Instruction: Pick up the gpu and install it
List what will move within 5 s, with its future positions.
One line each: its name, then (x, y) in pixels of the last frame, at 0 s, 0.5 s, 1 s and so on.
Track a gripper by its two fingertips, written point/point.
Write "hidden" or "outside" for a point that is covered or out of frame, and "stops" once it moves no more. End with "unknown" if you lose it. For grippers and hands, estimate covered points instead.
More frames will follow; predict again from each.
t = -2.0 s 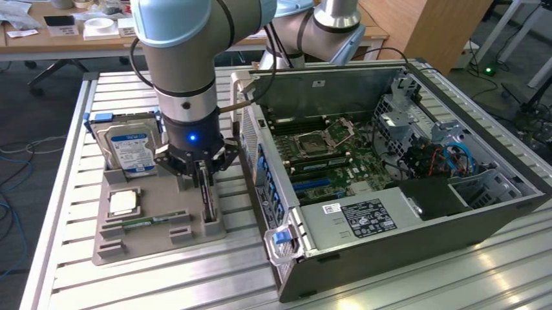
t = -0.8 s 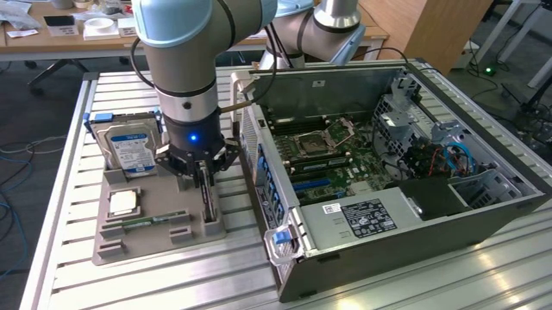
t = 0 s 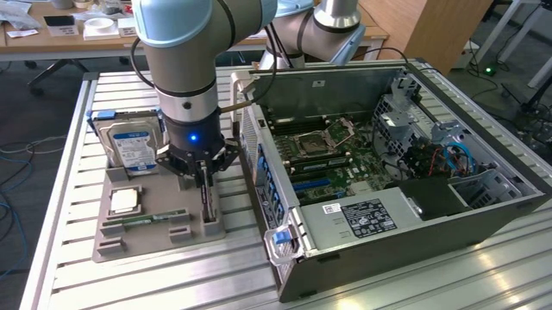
graphics card: (207, 192) (207, 192) (207, 192) (207, 192) (207, 192) (207, 192) (207, 191) (206, 188) (205, 185) (205, 182) (204, 176)
gripper: (209, 183)/(200, 184) (209, 183)/(200, 184) (209, 183)/(200, 184) (209, 183)/(200, 184) (209, 183)/(200, 184) (209, 183)/(200, 184) (209, 183)/(200, 184) (209, 181)/(200, 183) (208, 178)/(199, 179) (208, 172)/(198, 174) (207, 166)/(197, 167)

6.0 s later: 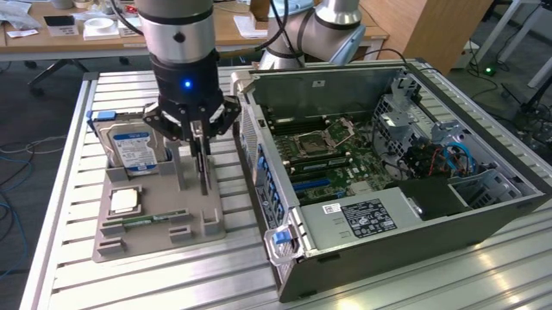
graphics card: (202, 161) (201, 154) (200, 147) (199, 139) (199, 135) (198, 130) (198, 124) (197, 120) (197, 115) (196, 110) (196, 105)
gripper: (206, 150)/(195, 151) (205, 142)/(194, 143) (204, 136)/(193, 137) (204, 132)/(193, 133) (203, 127)/(192, 128) (203, 123)/(191, 124) (203, 119)/(191, 120) (202, 115)/(190, 116) (202, 110)/(190, 111) (201, 105)/(189, 106) (201, 101)/(188, 101)

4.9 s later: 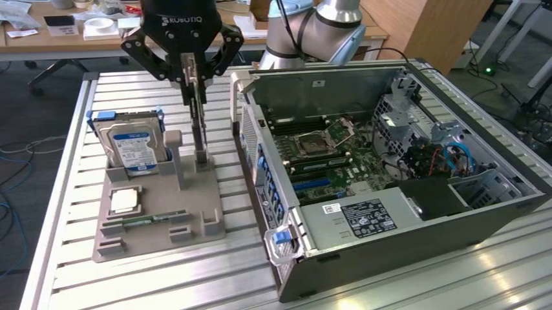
graphics card: (196, 106) (195, 102) (195, 102) (195, 101) (195, 100) (195, 100) (196, 100) (200, 99) (205, 99) (211, 98) (217, 98)
gripper: (201, 101)/(189, 102) (201, 98)/(188, 99) (201, 97)/(188, 98) (201, 97)/(188, 98) (200, 95)/(188, 96) (200, 95)/(188, 96) (201, 95)/(188, 96) (205, 95)/(192, 96) (210, 94)/(197, 95) (215, 94)/(202, 94) (221, 93)/(208, 94)

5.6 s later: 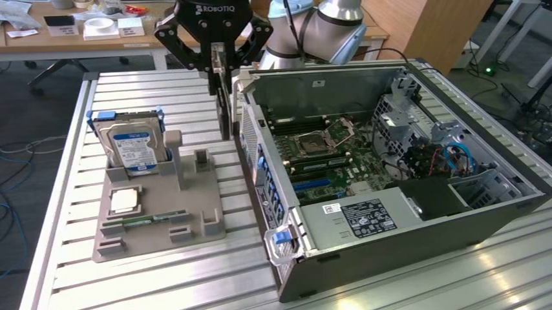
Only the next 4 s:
graphics card: (223, 97) (229, 96) (234, 95) (239, 94) (245, 94) (249, 93) (253, 93) (256, 92) (260, 91)
gripper: (226, 92)/(214, 92) (231, 90)/(219, 91) (235, 89)/(223, 90) (241, 88)/(229, 89) (246, 87)/(234, 88) (250, 86)/(239, 87) (253, 86)/(242, 86) (257, 85)/(245, 86) (260, 84)/(249, 85)

